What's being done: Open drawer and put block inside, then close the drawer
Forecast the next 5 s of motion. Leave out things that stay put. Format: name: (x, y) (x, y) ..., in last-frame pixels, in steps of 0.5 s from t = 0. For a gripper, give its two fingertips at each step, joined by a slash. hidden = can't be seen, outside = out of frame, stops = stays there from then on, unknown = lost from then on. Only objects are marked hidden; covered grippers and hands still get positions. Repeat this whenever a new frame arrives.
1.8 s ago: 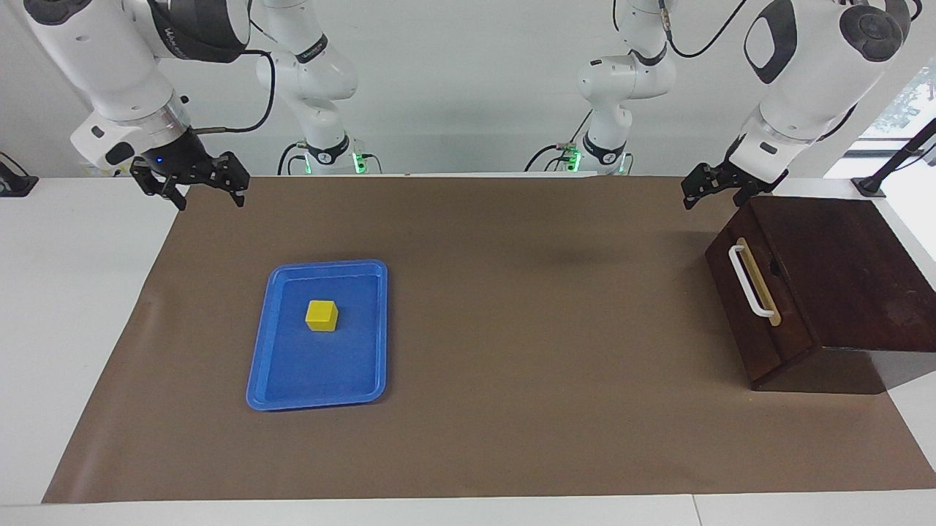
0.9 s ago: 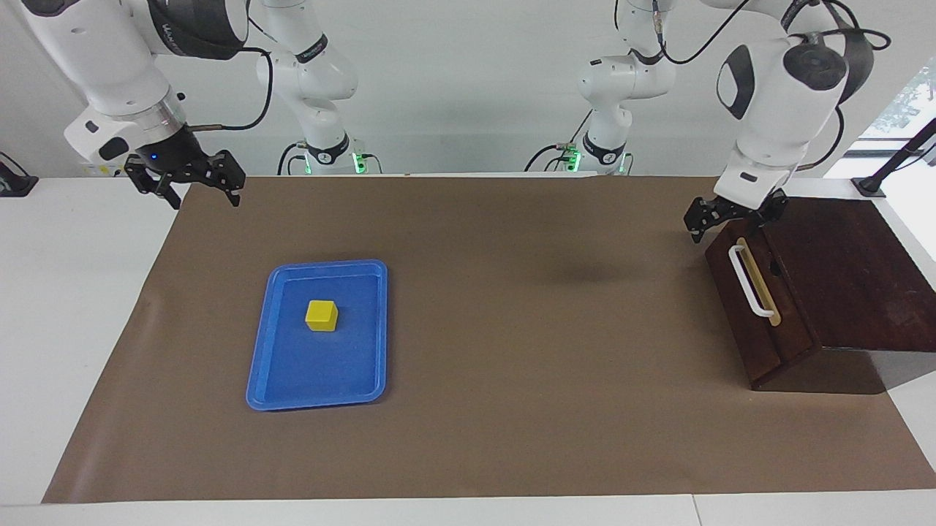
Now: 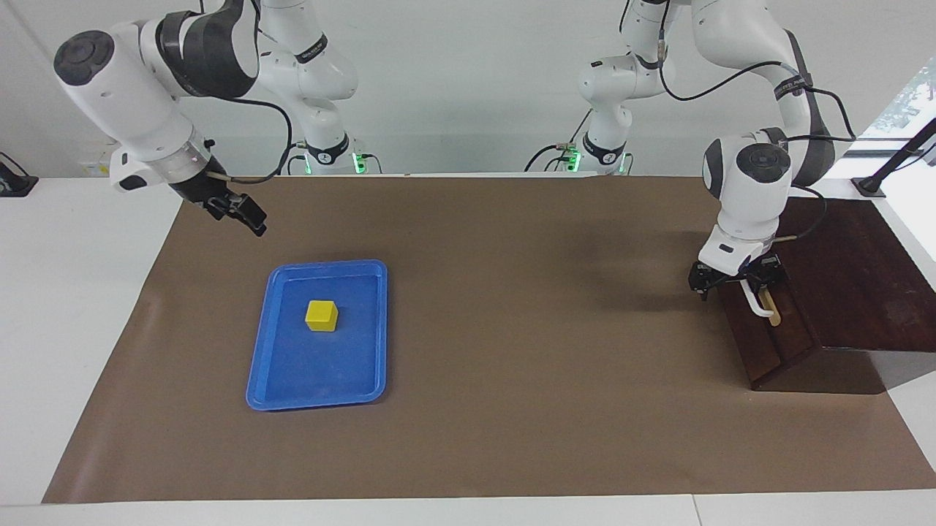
yellow block: (322, 316) (322, 316) (322, 316) (322, 316) (322, 316) (323, 313) (324, 308) (386, 294) (464, 279) (493, 272) (497, 270)
wooden drawer with white handle: (809, 285) (794, 285) (758, 285) (736, 285) stops
robot's left gripper: (706, 298)/(752, 294) (684, 302)/(730, 297) (623, 301)/(667, 296) (631, 271)/(675, 262) (587, 236)/(620, 212) (594, 263)/(602, 229) (588, 289)/(581, 253) (588, 298)/(577, 261) (568, 307)/(554, 271) (524, 299)/(513, 265) (510, 294)/(501, 260)
robot's right gripper: (224, 218)/(262, 234) (270, 271)/(276, 302) (300, 294)/(300, 328) (310, 293)/(311, 328) (314, 294)/(315, 327) (319, 301)/(320, 324) (320, 302)/(320, 321) (373, 284)/(374, 307) (464, 270)/(466, 293) (490, 261)/(494, 283) (490, 261)/(493, 283)

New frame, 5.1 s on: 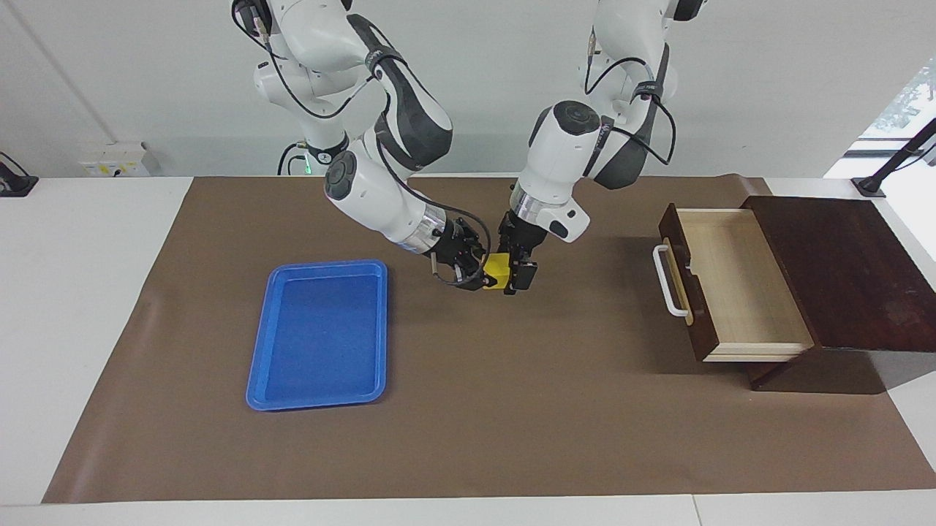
yellow block: (497, 270) (497, 270) (515, 273) (616, 262) (718, 253) (717, 259) (722, 280) (729, 279) hidden hidden hidden
wooden drawer with white handle: (736, 285) (736, 285) (736, 285) (736, 285) (736, 285) (736, 285) (736, 285) (740, 283) (774, 283) (804, 284) (809, 285)
robot's left gripper: (508, 293)/(500, 261) (505, 290)/(500, 270) (511, 291)/(505, 271) (629, 290)/(620, 267) (733, 271)/(720, 248) (726, 275)/(715, 253) (721, 279)/(704, 243) (667, 282)/(661, 245) (719, 281)/(714, 245) (756, 276)/(754, 242) (703, 256)/(720, 227)
robot's right gripper: (490, 261)/(493, 283) (490, 261)/(493, 283) (486, 254)/(491, 289) (455, 255)/(459, 294) (339, 238)/(362, 264) (229, 223)/(277, 225) (163, 201)/(222, 196) (181, 220)/(236, 217) (185, 213)/(239, 211) (182, 206)/(237, 204) (182, 202)/(236, 200)

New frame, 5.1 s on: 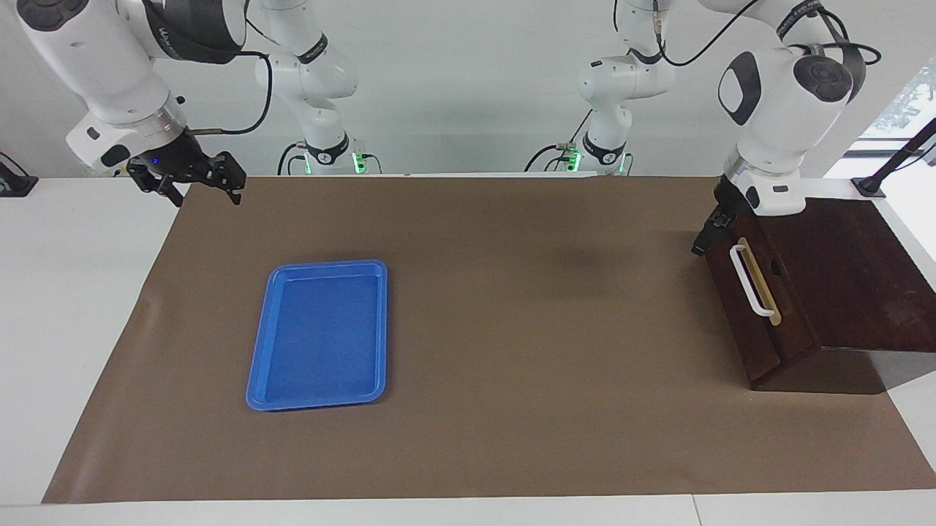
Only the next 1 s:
robot's left gripper: (698, 250)/(719, 222) (682, 218)/(723, 206) (670, 221)/(713, 212)

